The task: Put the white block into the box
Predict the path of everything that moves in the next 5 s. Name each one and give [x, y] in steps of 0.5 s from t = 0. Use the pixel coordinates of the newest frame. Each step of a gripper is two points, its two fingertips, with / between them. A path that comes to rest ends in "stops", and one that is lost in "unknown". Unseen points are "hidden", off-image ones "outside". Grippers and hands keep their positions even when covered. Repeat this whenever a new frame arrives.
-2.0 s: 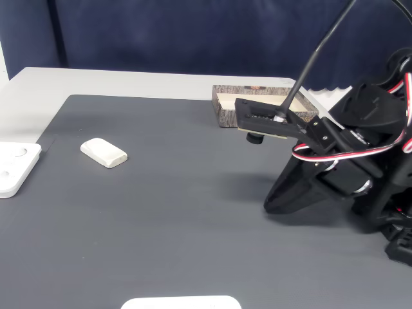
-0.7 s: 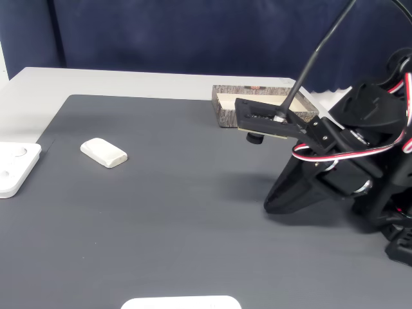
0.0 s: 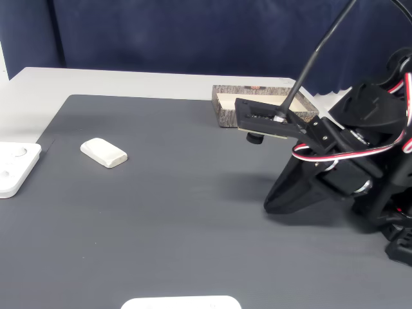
gripper: [283, 218]/[283, 218] [284, 219]/[284, 219] [291, 198]/[291, 197] [270, 158]/[269, 158] [206, 150]/[206, 150] [152, 158]/[152, 158] [131, 161]/[131, 161] [114, 149]/[113, 149] [113, 139]/[113, 139] [113, 142]/[107, 140] [111, 138]/[110, 138]

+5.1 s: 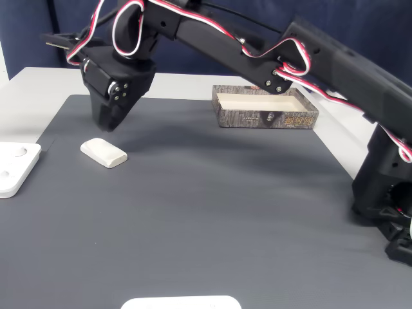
gripper: [112, 139]/[112, 139] [112, 140]/[109, 139] [116, 140]/[96, 132] [116, 141]/[88, 129] [112, 145]/[85, 133] [113, 145]/[87, 132] [121, 153]/[95, 142] [119, 157]/[91, 145] [113, 158]/[85, 145] [113, 158]/[86, 147] [115, 160]/[96, 152]

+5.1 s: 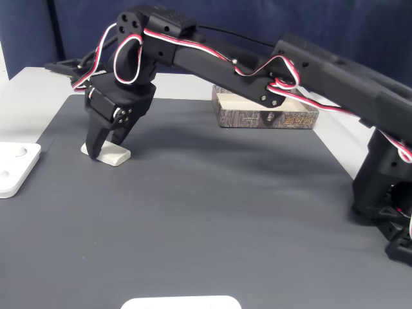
white block: [106, 153] [109, 153] [123, 139] [164, 111] [216, 98] [254, 90] [279, 84] [272, 89] [263, 95] [257, 99] [256, 102]
gripper: [116, 160]/[98, 153] [118, 160]/[105, 155] [130, 151]/[117, 146] [166, 114]/[155, 108] [224, 102]/[217, 96] [256, 85]/[256, 80] [274, 83]/[277, 78] [264, 88]/[271, 85] [256, 91]/[262, 89] [248, 97]/[255, 94] [249, 101]/[255, 98]

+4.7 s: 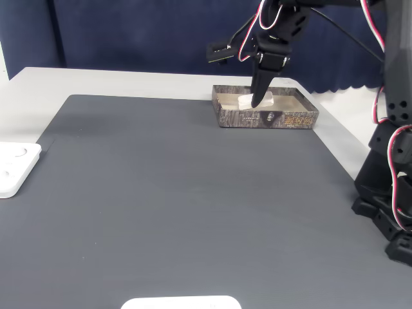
white block: [256, 100] [256, 104] [256, 110] [256, 110] [256, 110] [256, 110] hidden hidden hidden hidden hidden
gripper: [249, 99]/[255, 96] [249, 103]/[257, 99] [247, 101]/[258, 96] [246, 85]/[255, 78] [261, 95]/[260, 93] [257, 136]/[256, 135] [263, 193]/[263, 193] [278, 213]/[278, 213] [271, 214]/[271, 214] [278, 219]/[277, 219] [285, 223]/[285, 223]

